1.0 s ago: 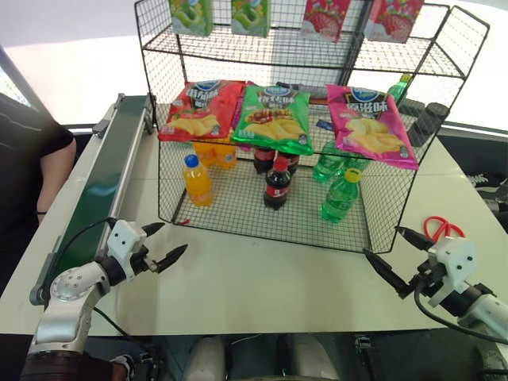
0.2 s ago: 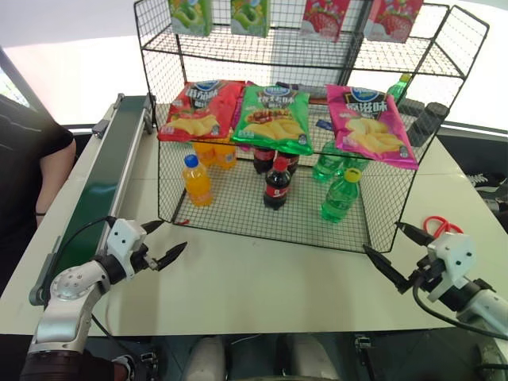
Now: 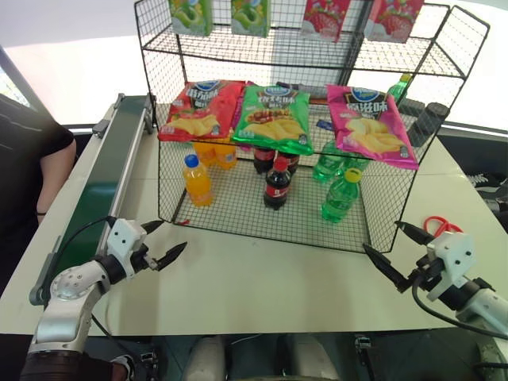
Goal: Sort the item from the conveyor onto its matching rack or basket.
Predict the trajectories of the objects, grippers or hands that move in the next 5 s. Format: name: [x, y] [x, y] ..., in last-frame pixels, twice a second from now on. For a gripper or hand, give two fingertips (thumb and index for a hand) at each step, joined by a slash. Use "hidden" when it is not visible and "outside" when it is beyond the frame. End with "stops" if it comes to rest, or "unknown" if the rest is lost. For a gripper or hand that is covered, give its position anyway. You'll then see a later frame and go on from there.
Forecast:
green soda bottle with yellow cap: [341, 196] [341, 196] [341, 196] [341, 196] [275, 225] [46, 57] [104, 78] [113, 93] [103, 112] [93, 134] [80, 160]
left gripper: [164, 221]/[187, 242] [164, 221]/[187, 242] [164, 219]/[188, 240] [167, 216]/[190, 237] [167, 217]/[190, 238] [168, 218]/[191, 239] [133, 197]/[162, 210] [80, 198]/[117, 196] [62, 200]/[101, 191] [65, 206]/[102, 198] [65, 208]/[102, 201]
right gripper: [362, 243]/[395, 221] [360, 243]/[392, 221] [356, 242]/[387, 220] [354, 242]/[385, 219] [351, 240]/[380, 217] [348, 240]/[379, 216] [337, 232]/[365, 207] [295, 234]/[317, 206] [260, 250]/[281, 220] [250, 260]/[269, 225] [250, 262]/[268, 226]
human hand: outside [2, 183]/[11, 178] [292, 214]/[311, 212] [346, 190]/[371, 185] [251, 214]/[271, 202] [2, 10]/[17, 8] [84, 56]/[95, 51] [44, 105]/[63, 89] outside outside outside

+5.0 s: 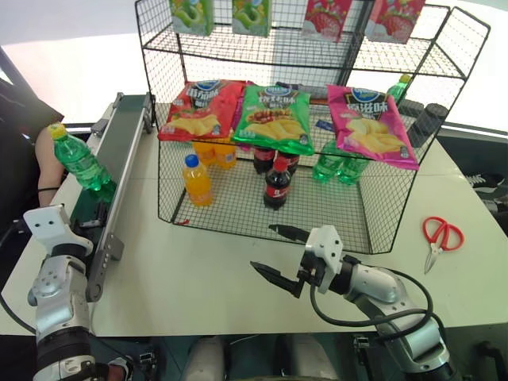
green soda bottle with yellow cap: [80, 160] [64, 190] [59, 202] [128, 188] [217, 209] [253, 223] [270, 219] [313, 197] [342, 196] [346, 197] [348, 200]
left gripper: [65, 208]/[102, 201] [63, 204]/[95, 196] [63, 206]/[91, 197] [131, 194]/[163, 198] [223, 208]/[243, 229] [261, 223]/[272, 250] [266, 224]/[274, 253] [257, 221]/[268, 255] [262, 215]/[274, 251] [265, 211]/[279, 248] [265, 211]/[278, 248]
right gripper: [250, 262]/[268, 226] [248, 260]/[267, 225] [248, 262]/[266, 226] [256, 251]/[274, 215] [247, 243]/[265, 208] [242, 240]/[260, 208] [252, 233]/[270, 208] [295, 204]/[322, 191] [325, 195]/[355, 193] [331, 194]/[360, 193] [336, 194]/[371, 193]

